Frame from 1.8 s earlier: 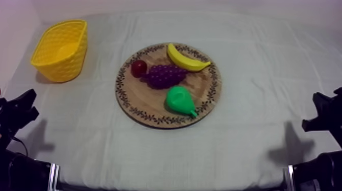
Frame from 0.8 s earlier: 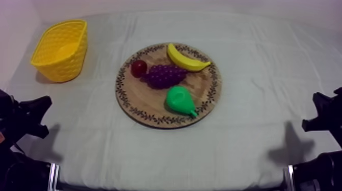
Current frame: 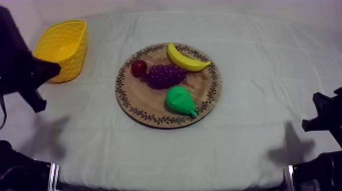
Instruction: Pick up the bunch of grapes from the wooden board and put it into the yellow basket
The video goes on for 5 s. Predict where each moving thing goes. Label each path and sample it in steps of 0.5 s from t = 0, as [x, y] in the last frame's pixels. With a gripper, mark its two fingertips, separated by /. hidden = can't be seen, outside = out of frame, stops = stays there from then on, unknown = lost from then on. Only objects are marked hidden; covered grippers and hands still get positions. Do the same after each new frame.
robot's left gripper: [58, 74]/[58, 74] [85, 47]/[85, 47] [125, 34]/[125, 34] [162, 35]/[162, 35] [163, 41]/[163, 41] [158, 41]/[165, 58] [159, 43]/[167, 69] [160, 53]/[169, 79] [159, 55]/[169, 79] [159, 59]/[169, 81] [157, 63]/[167, 85]

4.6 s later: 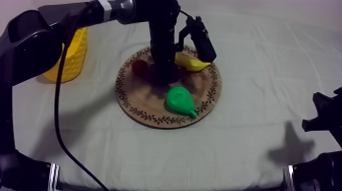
purple bunch of grapes: [164, 75] [164, 74] [166, 74] [166, 62] [137, 43] [109, 25] [77, 11] [47, 18] [49, 33] [52, 41] [55, 46]
robot's left gripper: [158, 60]/[168, 82] [156, 64]/[166, 85] [159, 67]/[168, 85] [158, 55]/[168, 75] [150, 28]/[162, 49] [119, 14]/[133, 30] [71, 9]/[87, 17] [37, 18]/[53, 20] [41, 33]/[58, 34] [50, 49]/[67, 50] [49, 51]/[72, 51]

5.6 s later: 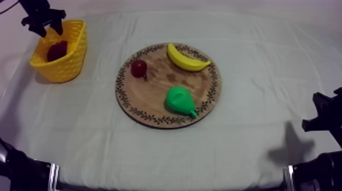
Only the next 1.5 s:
robot's left gripper: [44, 36]/[62, 35] [36, 22]/[50, 22] [23, 31]/[31, 31] [18, 62]/[18, 62]

